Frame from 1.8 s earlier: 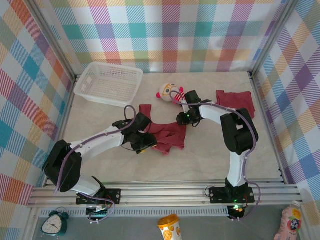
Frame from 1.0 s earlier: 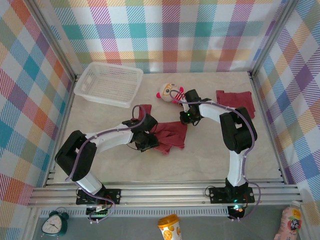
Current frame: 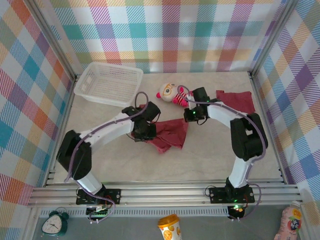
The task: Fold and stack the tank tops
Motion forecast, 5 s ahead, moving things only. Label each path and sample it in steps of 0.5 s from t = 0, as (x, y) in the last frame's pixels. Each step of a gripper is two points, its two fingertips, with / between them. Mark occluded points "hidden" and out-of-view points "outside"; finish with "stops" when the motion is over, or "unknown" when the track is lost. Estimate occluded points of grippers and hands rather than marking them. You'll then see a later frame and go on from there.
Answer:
red tank top: (161, 130) (159, 112) (159, 97) (153, 87) (124, 81) (129, 94) (95, 100) (125, 116) (145, 126) (165, 136) (172, 140)
robot's left gripper: (149, 139)/(149, 138) (120, 103)/(120, 103) (107, 74)/(107, 74) (89, 65)/(89, 65) (62, 71)/(62, 71) (72, 79)/(72, 79) (45, 75)/(45, 75) (108, 115)/(108, 115) (183, 150)/(183, 150) (206, 168)/(206, 168) (208, 171)/(212, 175)
robot's right gripper: (186, 118)/(186, 118) (192, 86)/(192, 86) (204, 43)/(205, 43) (190, 32)/(190, 32) (180, 37)/(180, 37) (168, 31)/(168, 31) (136, 44)/(137, 44) (157, 74)/(157, 74) (200, 101)/(200, 101) (212, 105)/(212, 105) (211, 107)/(214, 107)

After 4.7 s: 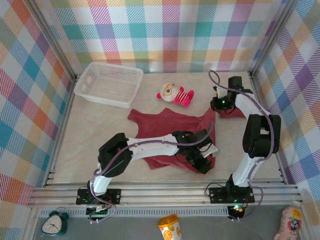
red tank top: (173, 140) (172, 140) (171, 141) (169, 142) (166, 143) (164, 143) (163, 143) (163, 143) (162, 146) (161, 149) (161, 149)
robot's left gripper: (207, 172)/(208, 173) (205, 165)/(212, 172) (152, 148)/(161, 149) (134, 155)/(143, 154) (133, 156)/(142, 154) (127, 154)/(136, 153) (130, 150)/(140, 149) (131, 152)/(141, 151) (130, 145)/(139, 145) (117, 155)/(127, 154) (131, 130)/(141, 129)
robot's right gripper: (212, 106)/(212, 106) (210, 107)/(215, 106) (193, 119)/(200, 120) (177, 133)/(184, 134) (177, 133)/(185, 133) (182, 131)/(191, 130) (178, 158)/(181, 152) (187, 167)/(189, 161) (195, 169)/(198, 160) (195, 170)/(198, 159) (194, 144)/(203, 136)

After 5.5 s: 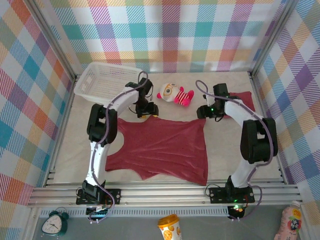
red tank top: (161, 149) (161, 149) (161, 147) (161, 144) (162, 141) (161, 142) (161, 144) (161, 144) (161, 145) (166, 147) (175, 149)
robot's left gripper: (146, 118)/(156, 116) (151, 116)/(157, 116) (154, 114)/(155, 114) (150, 111)/(150, 111) (151, 104)/(151, 104) (150, 114)/(150, 114) (149, 123)/(149, 123) (146, 129)/(151, 129) (150, 120)/(155, 121) (150, 137)/(156, 137) (154, 135)/(162, 135)
robot's right gripper: (199, 115)/(209, 114) (197, 117)/(205, 116) (198, 116)/(200, 116) (202, 109)/(203, 109) (201, 108)/(201, 109) (201, 119)/(202, 119) (201, 129)/(201, 130) (201, 133)/(205, 135) (192, 129)/(196, 131) (195, 131)/(200, 132) (204, 129)/(210, 130)

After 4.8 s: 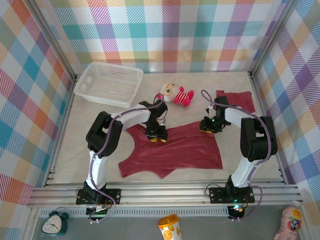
robot's left gripper: (157, 141)/(164, 141) (137, 122)/(145, 121) (131, 123)/(139, 121) (132, 122)/(137, 121) (130, 126)/(134, 125) (133, 123)/(133, 123) (133, 127)/(134, 127) (131, 137)/(132, 137) (126, 141)/(129, 142) (119, 136)/(123, 137) (116, 137)/(123, 138)

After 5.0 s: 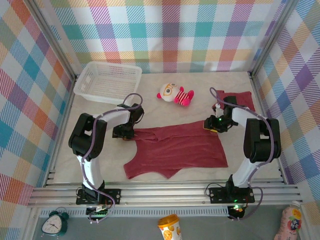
red tank top: (177, 149) (177, 149) (177, 149) (170, 146) (163, 143) stops
robot's left gripper: (116, 137)/(123, 138) (117, 135)/(128, 135) (133, 134)/(139, 134) (127, 131)/(132, 131) (122, 128)/(132, 127) (151, 157)/(162, 159) (157, 165)/(166, 168) (155, 168)/(161, 171) (152, 169)/(152, 169) (152, 164)/(152, 164) (149, 153)/(149, 153)
robot's right gripper: (205, 128)/(211, 130) (203, 125)/(208, 128) (201, 127)/(206, 130) (194, 124)/(199, 126) (194, 127)/(201, 124) (205, 161)/(209, 153) (207, 165)/(211, 157) (206, 164)/(207, 159) (208, 165)/(209, 164) (207, 159)/(207, 158) (206, 152)/(207, 151)

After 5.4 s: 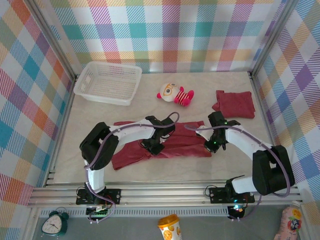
robot's left gripper: (151, 151)/(151, 151) (142, 145)/(150, 149) (119, 162)/(131, 163) (109, 167)/(120, 165) (114, 167)/(117, 166) (121, 158)/(121, 157) (118, 150)/(119, 149) (114, 151)/(115, 150) (114, 147)/(117, 145) (105, 143)/(112, 139) (113, 158)/(121, 154)
robot's right gripper: (208, 148)/(210, 146) (210, 146)/(214, 143) (206, 141)/(213, 137) (196, 148)/(202, 143) (195, 149)/(201, 143) (193, 149)/(198, 144) (194, 150)/(199, 144) (195, 152)/(200, 147) (195, 152)/(200, 147) (193, 148)/(199, 143) (193, 147)/(198, 142)

